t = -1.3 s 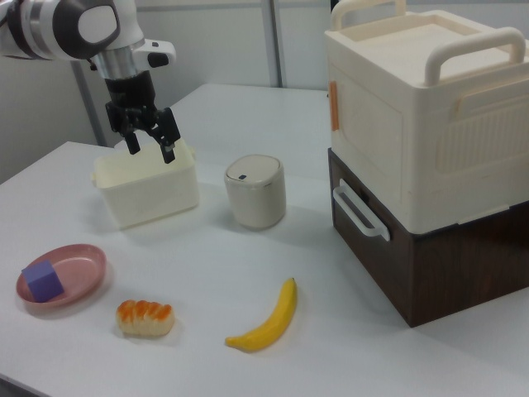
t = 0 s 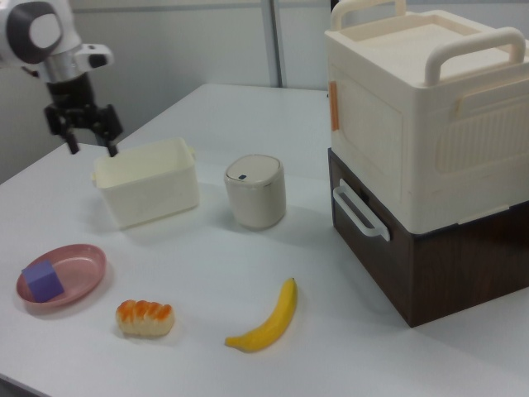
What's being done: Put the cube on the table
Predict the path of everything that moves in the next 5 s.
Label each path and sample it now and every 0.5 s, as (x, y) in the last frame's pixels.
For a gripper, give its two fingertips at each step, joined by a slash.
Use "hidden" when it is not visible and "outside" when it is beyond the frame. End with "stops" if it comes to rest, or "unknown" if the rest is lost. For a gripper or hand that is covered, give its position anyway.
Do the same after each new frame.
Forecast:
purple cube: (43, 281) (43, 281) (43, 281) (44, 281) (46, 280) (74, 265) (113, 243) (142, 240) (167, 246) (192, 252) (197, 253)
gripper: (113, 156)/(78, 154) (64, 191)/(25, 193) (44, 247)/outside (54, 264)/(10, 275) (64, 274)/(31, 285) (59, 269)/(34, 277) (110, 243)/(86, 247) (177, 240)/(155, 239) (201, 237)/(168, 233) (204, 193)/(173, 187) (178, 160)/(148, 154)

